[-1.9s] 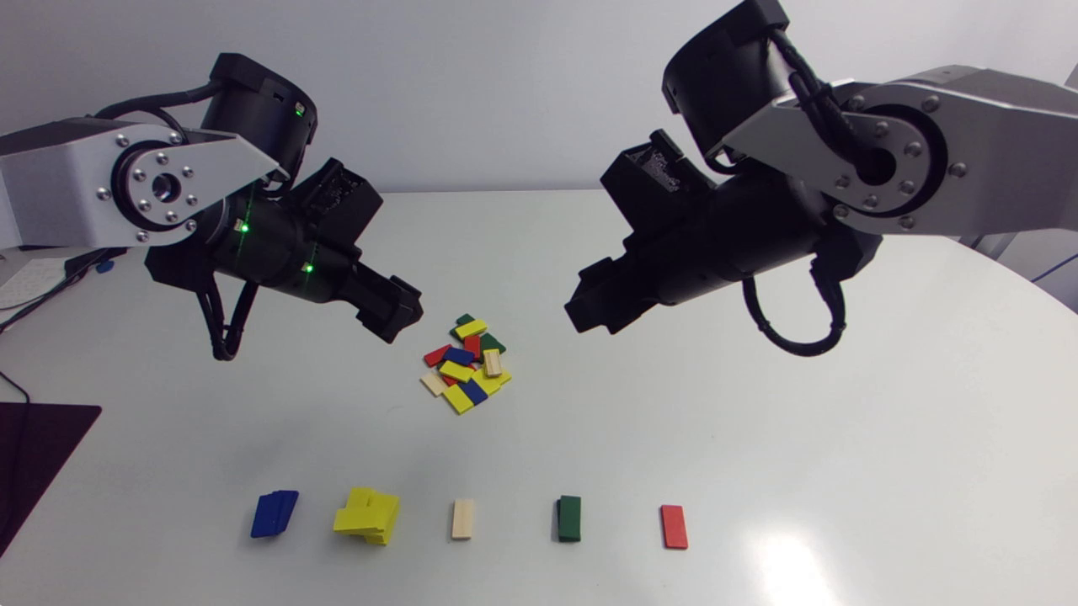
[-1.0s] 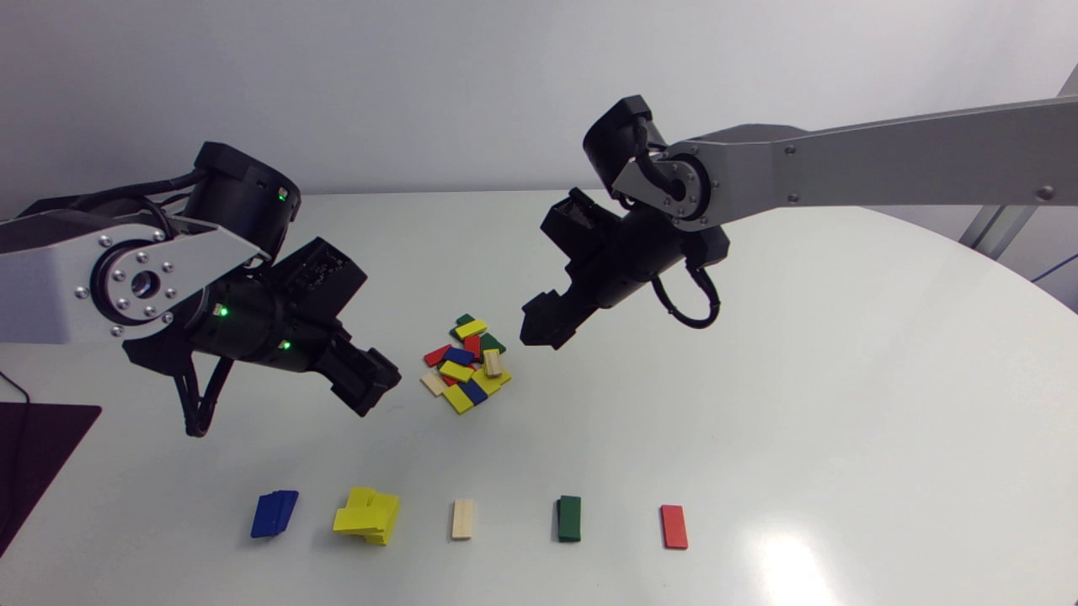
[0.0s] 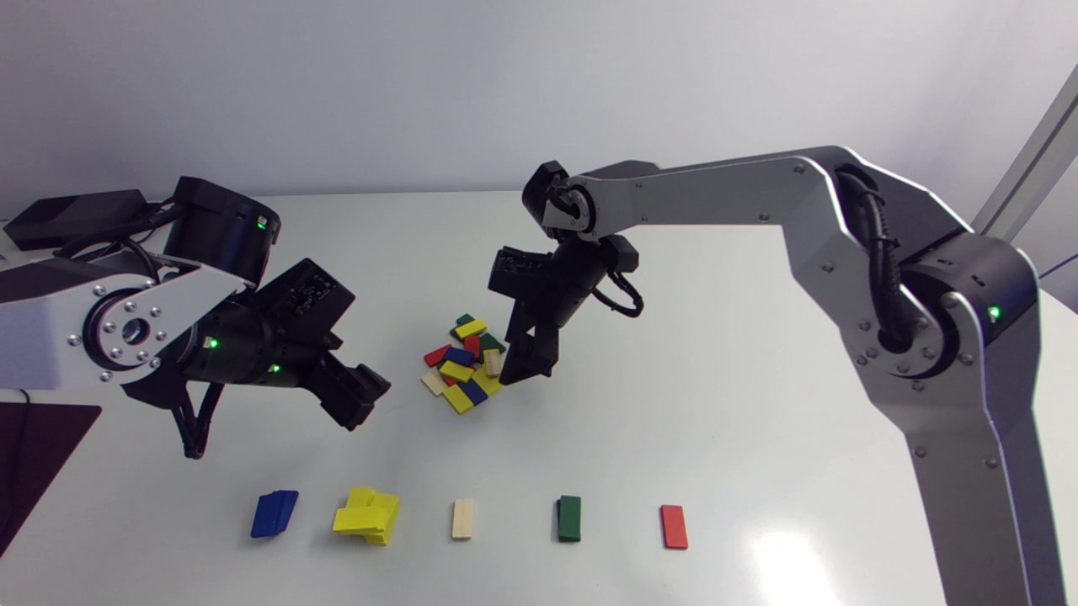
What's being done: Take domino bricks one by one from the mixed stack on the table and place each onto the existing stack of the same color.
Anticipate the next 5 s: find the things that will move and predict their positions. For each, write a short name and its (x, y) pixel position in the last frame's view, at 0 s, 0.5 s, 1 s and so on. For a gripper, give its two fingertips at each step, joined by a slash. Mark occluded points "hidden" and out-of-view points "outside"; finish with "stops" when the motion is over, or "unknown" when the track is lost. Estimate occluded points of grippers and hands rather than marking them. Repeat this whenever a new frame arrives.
robot's right gripper: (502, 390)/(509, 344) (498, 390)/(500, 345) (495, 387)/(495, 340) (493, 395)/(493, 350) stops

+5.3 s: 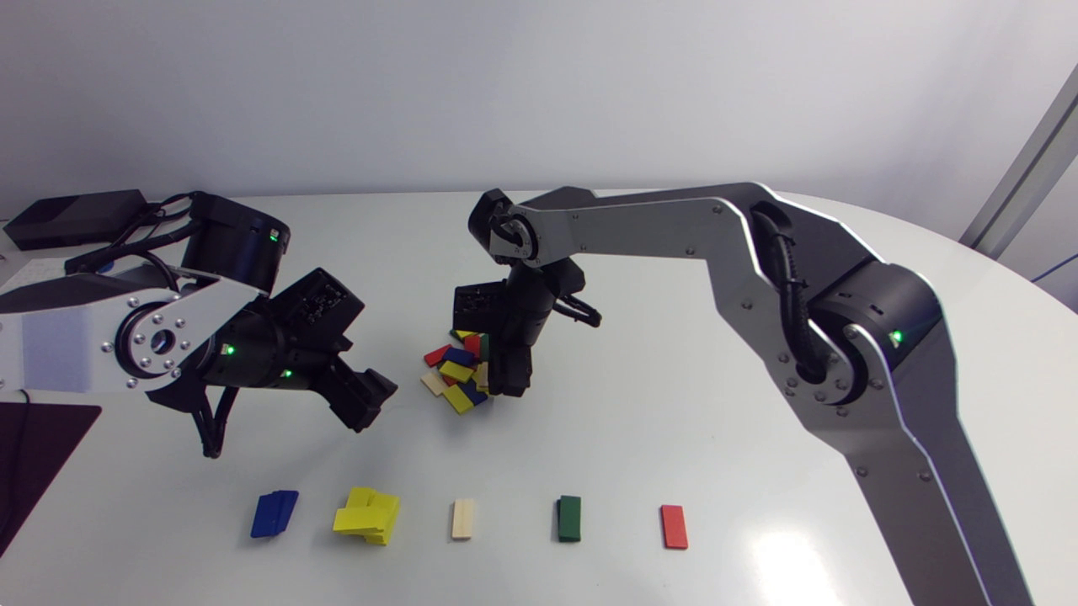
robot's right gripper: (494, 399)/(494, 367) (493, 393)/(493, 369) (497, 398)/(497, 367) (498, 406)/(498, 359) (489, 403)/(491, 355) (490, 390)/(491, 362) (487, 381)/(487, 367) (496, 373)/(496, 356) (477, 385)/(484, 346) (486, 377)/(496, 341) (483, 379)/(493, 343)

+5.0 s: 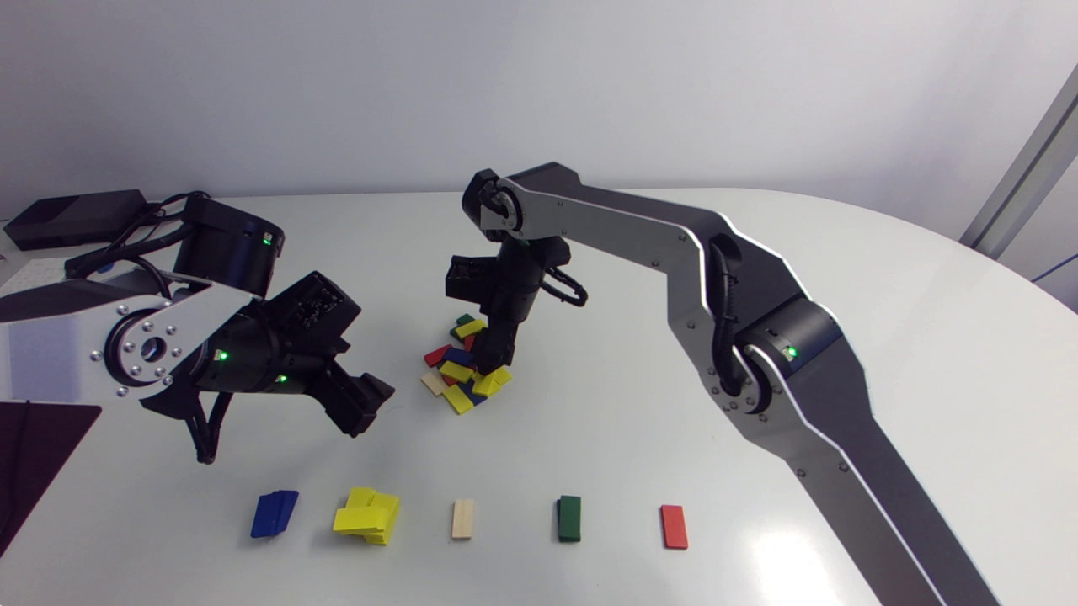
robot's left gripper: (347, 352)/(393, 403) (347, 351)/(393, 402) (343, 350)/(390, 400) (350, 346)/(397, 396) (360, 345)/(411, 388) stops
robot's right gripper: (483, 379)/(493, 343) (485, 376)/(491, 354) (484, 371)/(490, 352) (486, 374)/(492, 349) (483, 447)/(488, 417) (472, 500)/(477, 466) (467, 525)/(471, 489) (469, 537)/(473, 501) (469, 539)/(472, 504) (465, 541)/(469, 506) (465, 556)/(471, 491)

